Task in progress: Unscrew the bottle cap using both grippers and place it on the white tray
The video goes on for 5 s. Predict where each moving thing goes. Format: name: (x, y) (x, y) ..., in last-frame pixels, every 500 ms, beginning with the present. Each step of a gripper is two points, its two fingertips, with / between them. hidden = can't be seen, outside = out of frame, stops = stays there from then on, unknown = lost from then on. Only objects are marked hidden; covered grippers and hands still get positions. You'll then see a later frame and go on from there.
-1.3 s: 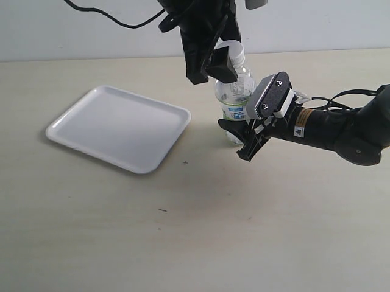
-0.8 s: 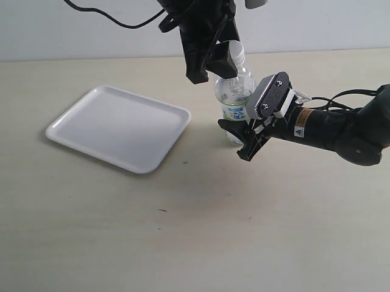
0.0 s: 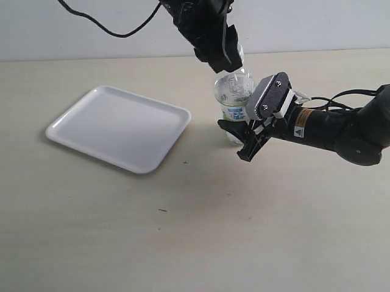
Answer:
robot's left gripper: (229, 45)/(238, 67) (220, 52)/(244, 59) (218, 51)/(245, 54) (214, 46)/(243, 52) outside/(250, 10) outside/(216, 13) (227, 19)/(219, 61) (232, 28)/(224, 69) (231, 35)/(224, 74) (231, 40)/(225, 76) (231, 43)/(230, 69)

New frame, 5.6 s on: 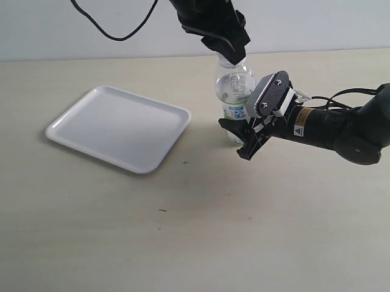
white bottle cap: (231, 50) (180, 22) (142, 51) hidden hidden (121, 127) stops
clear plastic bottle with lime label: (236, 96) (237, 95) (237, 94) (238, 94) (238, 94) (239, 93) (242, 90) (243, 94) stops
robot's left gripper: (226, 44)/(242, 59) outside/(227, 15) (133, 55)/(142, 73) (120, 119)/(125, 137) (122, 114)/(128, 137) (124, 93)/(132, 105) (123, 45)/(124, 45) (61, 36)/(61, 36) (61, 40)/(61, 40) stops
robot's right gripper: (222, 124)/(238, 101) (223, 123)/(238, 101) (223, 122)/(239, 100) (223, 122)/(240, 100) (223, 122)/(240, 100) (223, 120)/(239, 99) (218, 116)/(237, 99) (218, 121)/(236, 104) (214, 108)/(241, 85) (219, 103)/(246, 81) (222, 95)/(252, 71)

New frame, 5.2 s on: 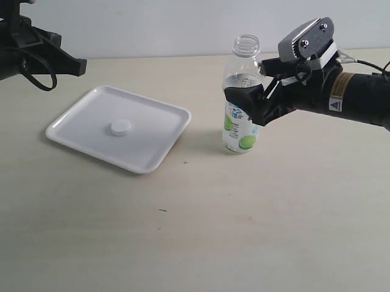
robot's left gripper: (61, 40)/(61, 40) (52, 46)/(53, 46) outside outside outside outside stops
robot's right gripper: (225, 93)/(256, 67) (261, 15)/outside outside (377, 36)/outside (374, 47)/outside (373, 48)/outside outside outside outside outside outside

